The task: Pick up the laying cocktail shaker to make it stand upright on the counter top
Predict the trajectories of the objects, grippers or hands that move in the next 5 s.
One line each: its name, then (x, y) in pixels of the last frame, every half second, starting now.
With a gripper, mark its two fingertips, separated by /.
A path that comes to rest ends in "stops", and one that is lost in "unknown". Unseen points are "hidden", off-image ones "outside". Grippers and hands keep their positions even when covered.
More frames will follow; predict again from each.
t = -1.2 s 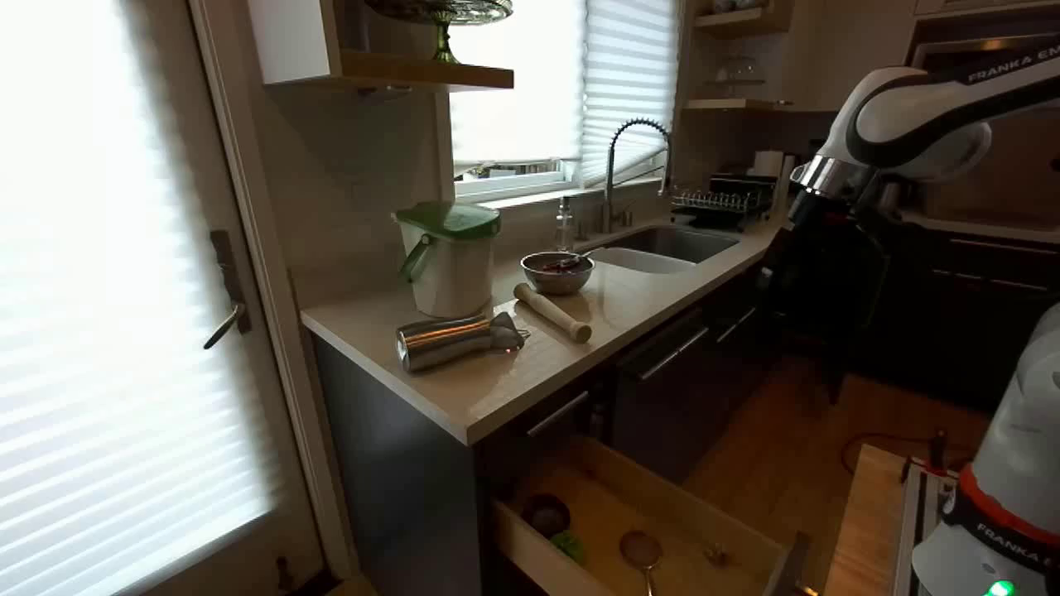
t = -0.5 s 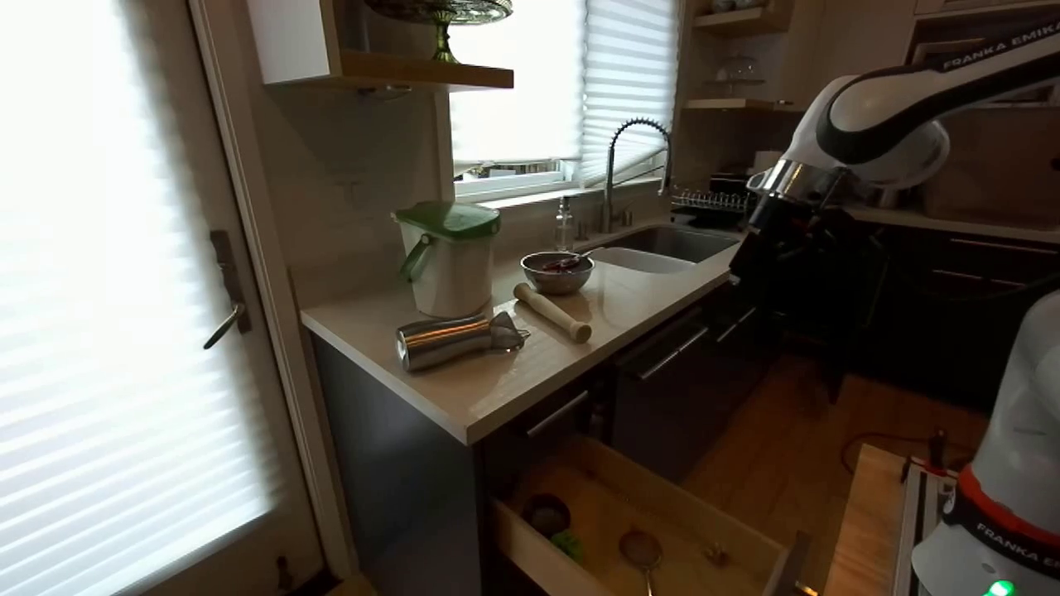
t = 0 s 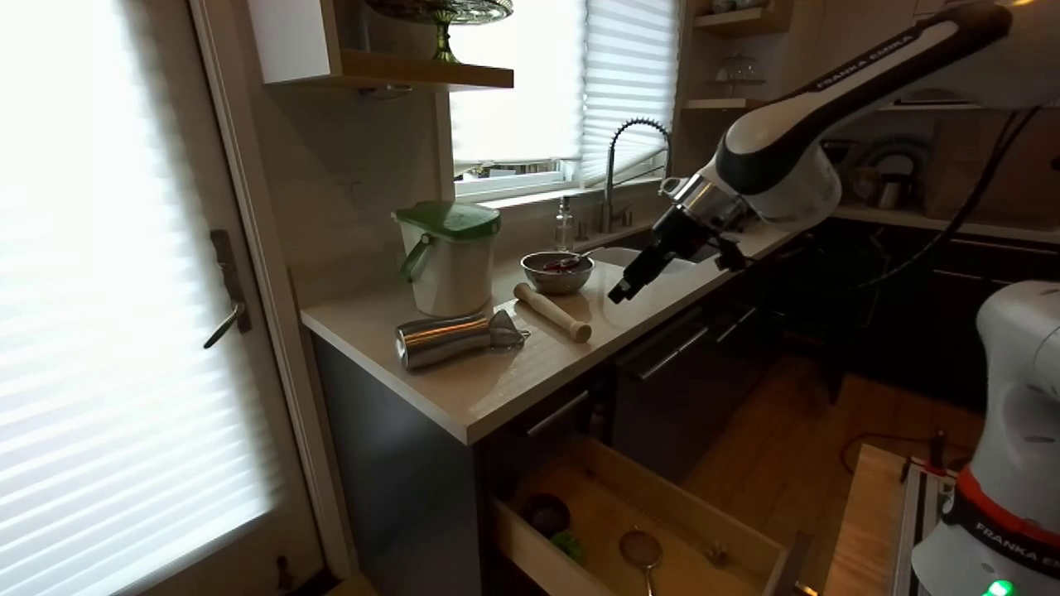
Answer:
steel cocktail shaker: (444, 341) (444, 341) (444, 341) (444, 341) (444, 341) (444, 341) (444, 341) (440, 341) (434, 336) (443, 321) (503, 296)
conical mesh strainer: (497, 333) (497, 333) (497, 333) (497, 333) (497, 333) (497, 333) (497, 333) (495, 334) (494, 329) (507, 309) (555, 252)
gripper: (624, 297)/(613, 302) (605, 296)/(592, 302) (591, 312)/(567, 311) (537, 312)/(508, 305) (511, 292)/(483, 284) (503, 303)/(475, 291) (498, 317)/(470, 305) (475, 331)/(453, 321) (457, 327)/(449, 323) (456, 303)/(453, 301) (514, 279)/(512, 278)

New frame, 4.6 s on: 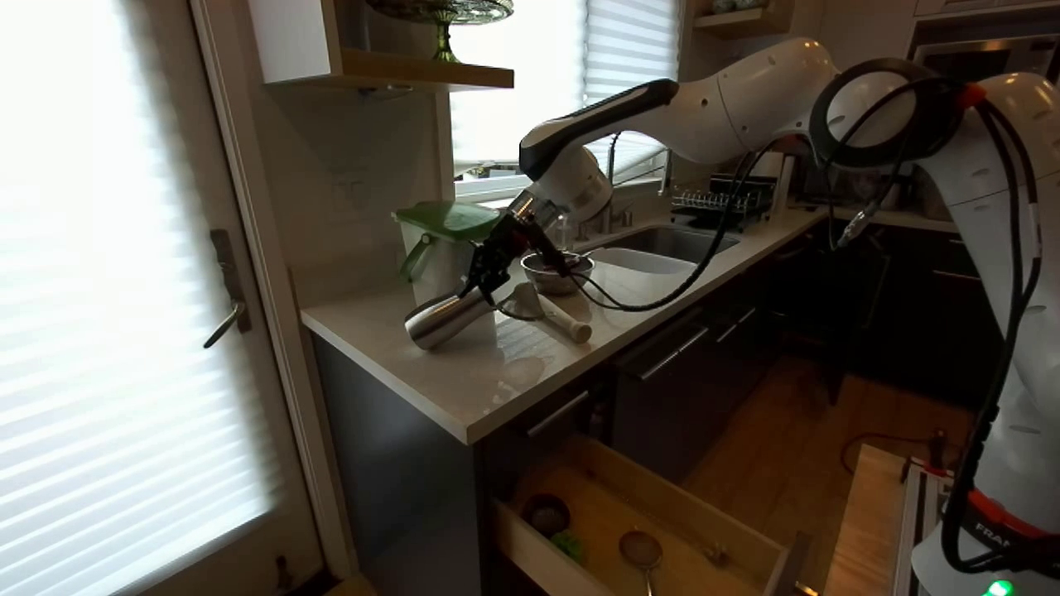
steel cocktail shaker: (449, 316) (514, 292) (545, 281) (530, 290) (519, 298) stops
conical mesh strainer: (513, 303) (562, 242) (573, 223) (553, 237) (538, 248) (538, 254) (538, 255) (534, 253) (523, 253) stops
gripper: (463, 299)/(461, 297) (525, 272)/(523, 271) (551, 259)/(550, 260) (527, 279)/(527, 281) (523, 281)/(523, 283) (525, 287)/(525, 289) (529, 284)/(526, 292) (520, 248)/(513, 267) (492, 240)/(483, 251) (467, 166)/(457, 171) (536, 144)/(522, 150)

